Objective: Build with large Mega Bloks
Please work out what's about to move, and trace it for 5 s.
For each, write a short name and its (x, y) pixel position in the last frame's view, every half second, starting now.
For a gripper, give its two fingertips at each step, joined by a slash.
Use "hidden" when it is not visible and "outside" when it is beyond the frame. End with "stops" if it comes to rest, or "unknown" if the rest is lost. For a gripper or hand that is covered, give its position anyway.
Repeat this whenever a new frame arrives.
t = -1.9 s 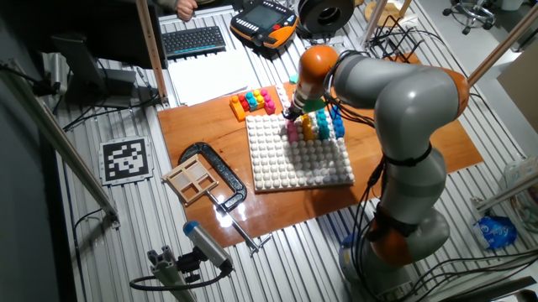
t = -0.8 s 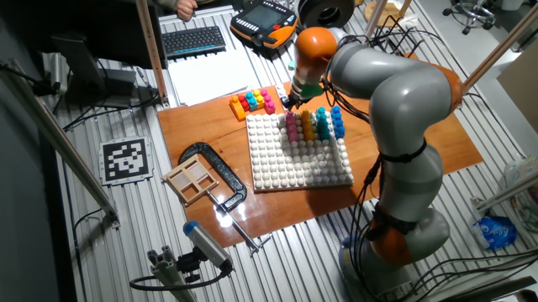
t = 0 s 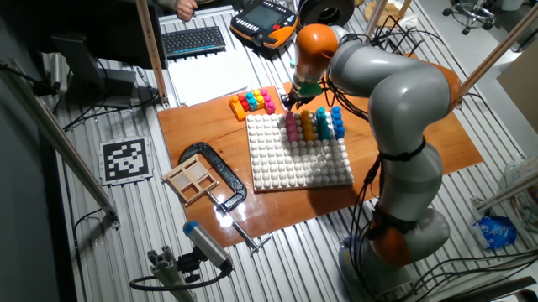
long white block: (284, 98) (284, 98) (284, 98) (284, 98) (284, 98) (284, 98) (284, 97) (286, 93) (286, 100) (285, 110) (285, 112)
gripper: (290, 109)/(297, 108) (286, 102)/(293, 101) (281, 94)/(292, 93) (279, 94)/(289, 92) (278, 96)/(289, 94) (280, 97)/(287, 95) (281, 95)/(286, 94) (283, 92)/(288, 91) (283, 96)/(289, 95) (283, 105)/(289, 104) (283, 108)/(289, 108)

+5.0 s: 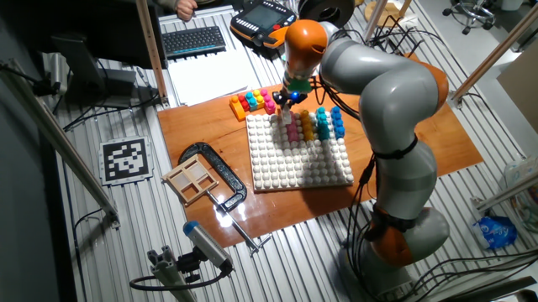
long white block: (285, 112) (285, 112) (282, 119) (281, 126) (279, 128) (278, 129) stops
gripper: (283, 108)/(289, 108) (283, 109)/(288, 108) (279, 118)/(285, 118) (277, 125)/(283, 124) (276, 125)/(282, 125) (275, 126)/(281, 126) (275, 129)/(280, 129) stops

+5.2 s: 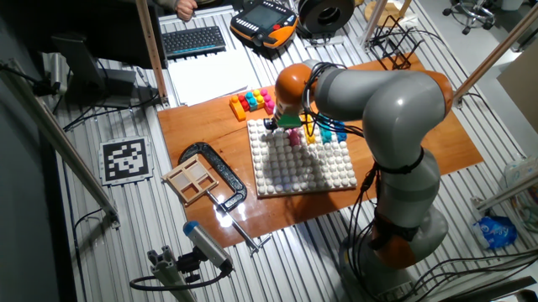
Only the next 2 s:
gripper: (273, 131)/(282, 131) (275, 123)/(286, 123) (284, 109)/(291, 108) (288, 103)/(295, 102) (291, 100)/(298, 98)

